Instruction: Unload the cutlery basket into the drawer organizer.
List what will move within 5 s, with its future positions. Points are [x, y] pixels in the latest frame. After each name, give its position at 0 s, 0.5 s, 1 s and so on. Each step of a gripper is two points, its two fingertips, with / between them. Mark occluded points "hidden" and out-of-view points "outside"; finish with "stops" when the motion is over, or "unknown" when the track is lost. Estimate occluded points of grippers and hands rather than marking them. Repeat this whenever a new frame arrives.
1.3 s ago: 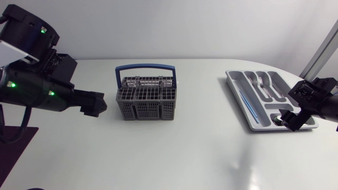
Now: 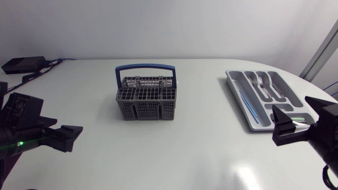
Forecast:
robot's left gripper: [58, 124]/[85, 133] [48, 118]/[77, 126] [46, 117]/[76, 123] [45, 118]/[74, 120] stops
robot's right gripper: [270, 107]/[305, 99] [266, 117]/[297, 115] [265, 118]/[296, 117] stops

